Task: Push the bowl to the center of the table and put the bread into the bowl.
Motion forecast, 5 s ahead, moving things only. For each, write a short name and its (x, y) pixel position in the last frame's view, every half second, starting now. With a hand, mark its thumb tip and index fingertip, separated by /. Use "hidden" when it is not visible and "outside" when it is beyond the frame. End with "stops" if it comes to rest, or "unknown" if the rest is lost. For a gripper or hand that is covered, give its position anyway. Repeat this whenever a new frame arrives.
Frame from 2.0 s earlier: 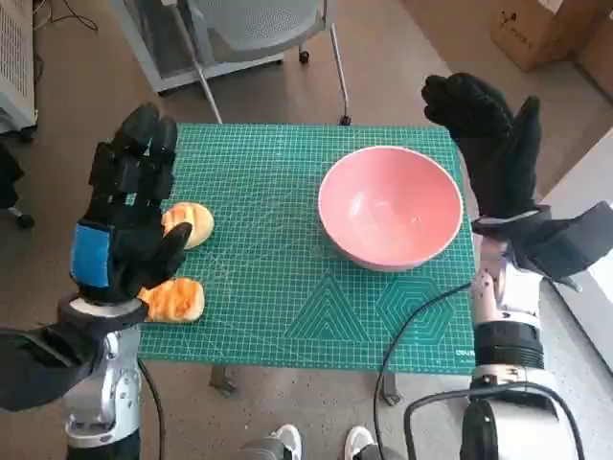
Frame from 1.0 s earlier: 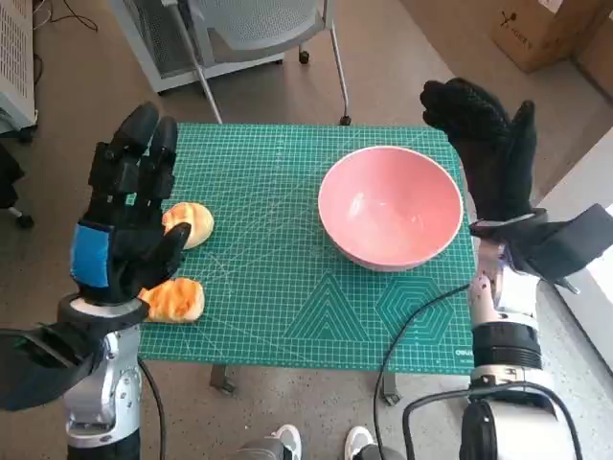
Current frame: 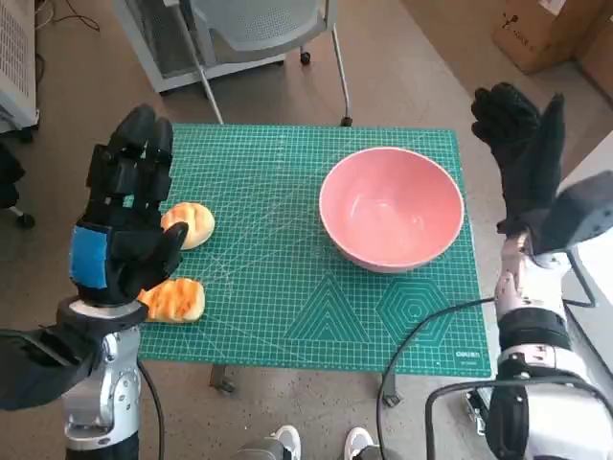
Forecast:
pink bowl: (390, 208) (390, 208) (376, 209) (348, 212) (333, 218) (318, 224) (295, 238) stops
hand on the left: (183, 226)/(146, 109) (184, 227)/(147, 109) (182, 228)/(146, 111) (181, 232)/(142, 114) (180, 233)/(140, 116) (179, 234)/(139, 118) (177, 235)/(137, 121) (165, 237)/(124, 119) (163, 249)/(118, 125) (165, 264)/(134, 157) (162, 259)/(166, 204)
hand on the right: (558, 98)/(498, 88) (536, 117)/(487, 115) (486, 135)/(442, 138) (448, 144)/(408, 149) (435, 138)/(394, 145) (421, 132)/(379, 141) (420, 116)/(373, 122) (479, 84)/(405, 74) (509, 80)/(415, 62) (504, 88)/(411, 70) (496, 89)/(406, 74)

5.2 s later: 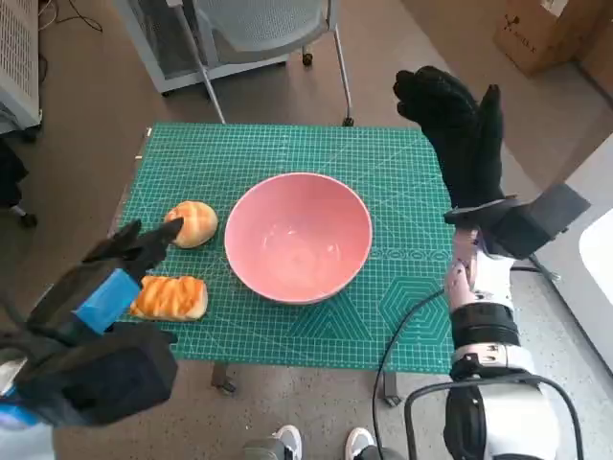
rectangular bread: (164, 300) (164, 300) (164, 300) (164, 300) (164, 299) (164, 296) (164, 293) (156, 247) (213, 204) (269, 199) (283, 220)
hand on the left: (161, 257)/(178, 222) (159, 291)/(175, 237) (160, 313)/(172, 250) (164, 317)/(171, 257) (168, 318)/(176, 260) (168, 315)/(175, 263) (168, 313)/(174, 265) (156, 279)/(172, 217) (195, 232)/(231, 172) (256, 227)/(290, 169) (268, 232)/(301, 165)
hand on the right: (493, 89)/(404, 76) (494, 90)/(405, 78) (496, 92)/(406, 80) (498, 94)/(407, 82) (500, 95)/(409, 82) (501, 95)/(410, 82) (503, 96)/(411, 82) (503, 95)/(411, 83) (501, 98)/(409, 85) (508, 105)/(416, 88) (512, 110)/(420, 92)

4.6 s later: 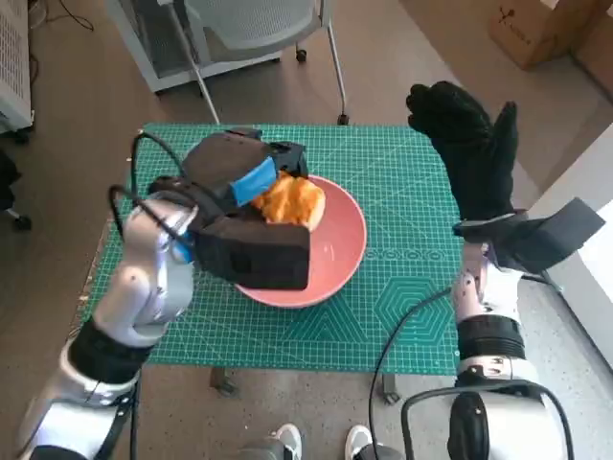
rectangular bread: (279, 200) (284, 225) (290, 249) (291, 254) stops
hand on the left: (268, 228)/(301, 171) (268, 233)/(301, 164) (268, 239)/(301, 158) (215, 221)/(236, 112) (156, 227)/(167, 114) (139, 237)/(147, 139) (156, 241)/(164, 158) (179, 243)/(186, 175) (190, 245)/(196, 180) (188, 245)/(205, 201) (185, 245)/(201, 204)
hand on the right: (511, 106)/(419, 89) (512, 110)/(421, 93) (514, 114)/(423, 96) (508, 117)/(420, 102) (503, 114)/(416, 101) (499, 110)/(412, 99) (499, 110)/(411, 99) (503, 110)/(415, 100) (509, 110)/(420, 97) (515, 112)/(424, 98) (515, 115)/(425, 100)

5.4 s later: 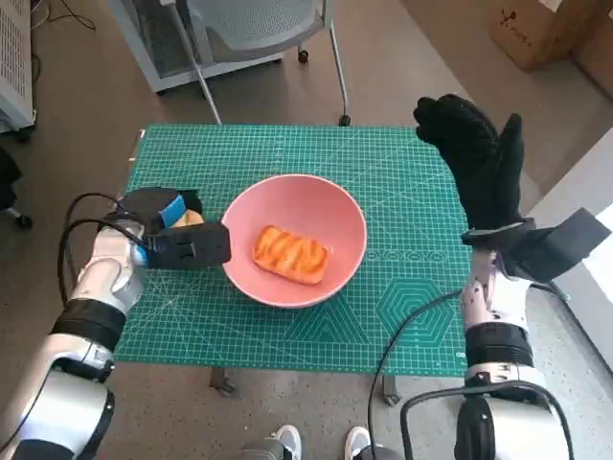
round bread bun: (180, 226) (171, 209) (198, 171) (272, 180) (299, 200) (293, 228) (302, 227) (310, 221) stops
hand on the left: (183, 244)/(197, 207) (174, 230)/(189, 189) (190, 196)/(215, 145) (257, 204)/(294, 153) (284, 221)/(323, 175) (274, 246)/(318, 181) (268, 237)/(272, 150) (232, 212)/(196, 107) (165, 192)/(115, 79) (137, 196)/(87, 83) (139, 200)/(84, 82)
hand on the right: (515, 118)/(425, 103) (515, 119)/(424, 103) (513, 119)/(423, 103) (504, 122)/(416, 108) (502, 124)/(413, 111) (502, 125)/(413, 110) (498, 125)/(410, 110) (493, 122)/(405, 107) (486, 112)/(397, 98) (480, 100)/(388, 87) (475, 96)/(381, 83)

